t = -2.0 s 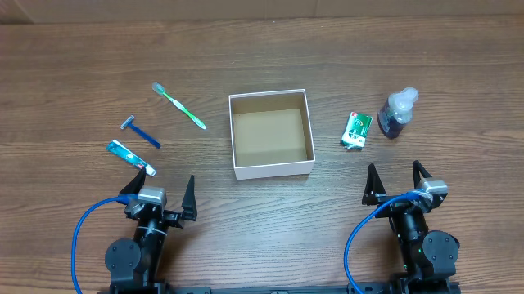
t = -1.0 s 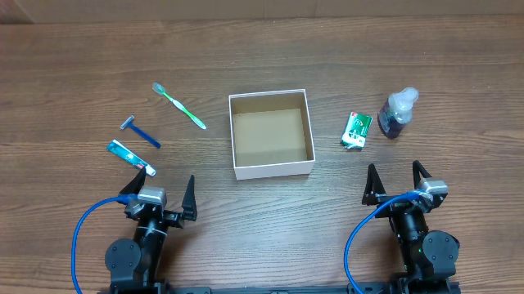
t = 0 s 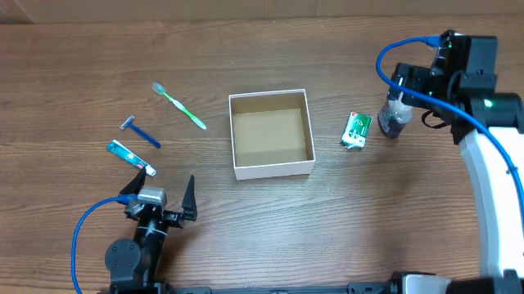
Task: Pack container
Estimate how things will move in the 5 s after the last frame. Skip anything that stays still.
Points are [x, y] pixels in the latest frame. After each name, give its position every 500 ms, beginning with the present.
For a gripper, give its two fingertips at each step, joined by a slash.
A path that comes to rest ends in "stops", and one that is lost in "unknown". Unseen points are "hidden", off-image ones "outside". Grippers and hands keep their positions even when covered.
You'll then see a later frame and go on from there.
clear pump bottle with dark liquid: [397, 114] [395, 114] [388, 108] [370, 85] [278, 107] [256, 111] [245, 117] stops
green soap packet: [356, 131] [356, 131] [355, 131] [355, 131] [355, 131] hidden [355, 131] [355, 131] [355, 131] [355, 131] [353, 119]
robot's right gripper: [392, 78]/[437, 86] [379, 90]/[417, 97] [394, 94]/[403, 96] [383, 52]/[394, 53] [264, 79]/[275, 80] [255, 86]/[265, 87] [236, 95]/[262, 96] [214, 90]/[249, 86] [350, 53]/[390, 66] [346, 122]/[380, 134] [349, 128]/[365, 134]

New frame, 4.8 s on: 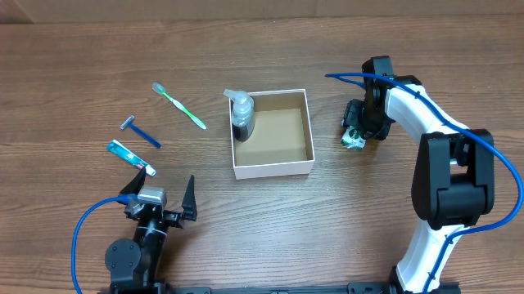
green soap packet: [355, 131] [350, 102] [304, 111] [276, 126] stops
robot's left gripper: [146, 171]/[190, 178] [146, 171]/[190, 178] [146, 171]/[190, 178] [146, 171]/[190, 178] [146, 171]/[190, 178] [146, 171]/[190, 178] [146, 171]/[190, 178] [146, 171]/[190, 178] [122, 174]/[167, 168] [149, 162]/[185, 146] [122, 181]/[144, 152]
robot's right gripper: [347, 127]/[369, 134] [351, 109]/[369, 114] [264, 109]/[284, 109] [256, 113]/[285, 114] [354, 60]/[393, 74] [385, 67]/[424, 84] [399, 64]/[439, 80] stops

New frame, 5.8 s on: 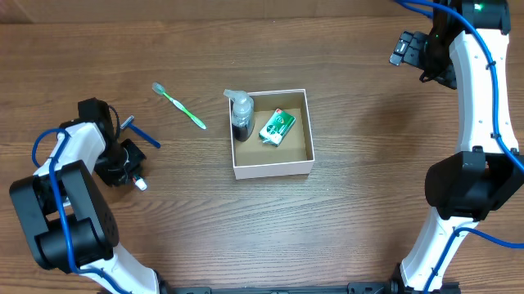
small toothpaste tube: [128, 167] [124, 127] hidden [282, 161] stops
green toothbrush: [178, 105] [178, 105] [178, 105] [178, 105] [178, 105] [178, 105] [177, 108] [168, 116] [154, 126] [197, 129] [240, 132]
robot's left gripper: [133, 175]/[136, 172] [161, 93]/[164, 92] [278, 114]/[284, 120] [265, 120]/[280, 133] [140, 81]/[166, 65] [168, 110]/[187, 92] [177, 121]/[192, 107] [163, 129]/[178, 118] [160, 131]/[160, 131] [181, 73]/[181, 73] [271, 107]/[271, 107]

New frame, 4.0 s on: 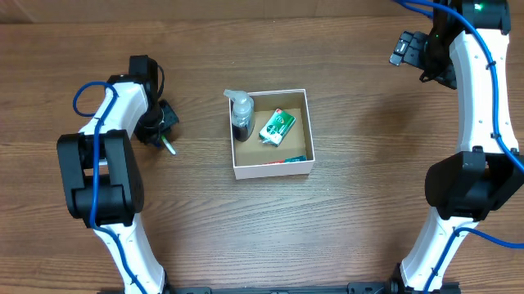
green toothbrush: [154, 126] [197, 129] [240, 132] [274, 136] [274, 147] [273, 151] stops
robot's left gripper: [160, 131]/[160, 131] [181, 73]/[181, 73] [271, 107]/[271, 107] [264, 138]/[271, 146] [249, 93]/[280, 117] [118, 125]/[153, 107] [146, 148]/[167, 125] [138, 147]/[155, 123] [136, 165]/[154, 145] [131, 147]/[140, 141] [139, 148]/[140, 147]

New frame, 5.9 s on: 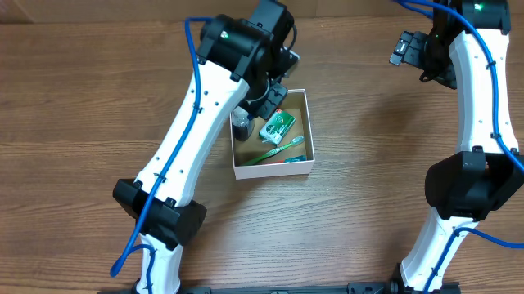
robot's left gripper: [261, 108]/[264, 109] [251, 125]/[279, 145] [244, 92]/[287, 113] [217, 102]/[269, 116] [162, 56]/[218, 64] [136, 136]/[188, 150] [147, 166]/[193, 176] [151, 170]/[195, 180] stops
robot's right gripper: [399, 64]/[439, 80] [399, 64]/[439, 80] [399, 64]/[439, 80] [399, 64]/[439, 80] [399, 64]/[439, 80] [399, 64]/[439, 80] [399, 64]/[439, 80] [399, 64]/[439, 80] [391, 29]/[430, 47] [389, 121]/[431, 126] [381, 159]/[418, 160]

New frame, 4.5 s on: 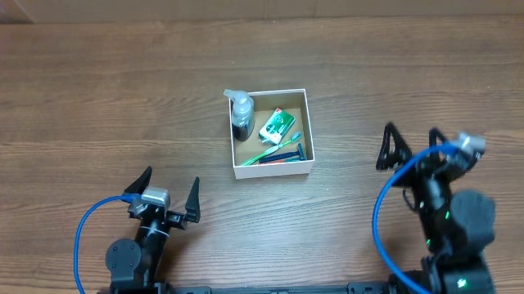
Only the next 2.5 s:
robot's right gripper: [389, 121]/[431, 126] [381, 159]/[418, 160] [378, 164]/[414, 166] stops

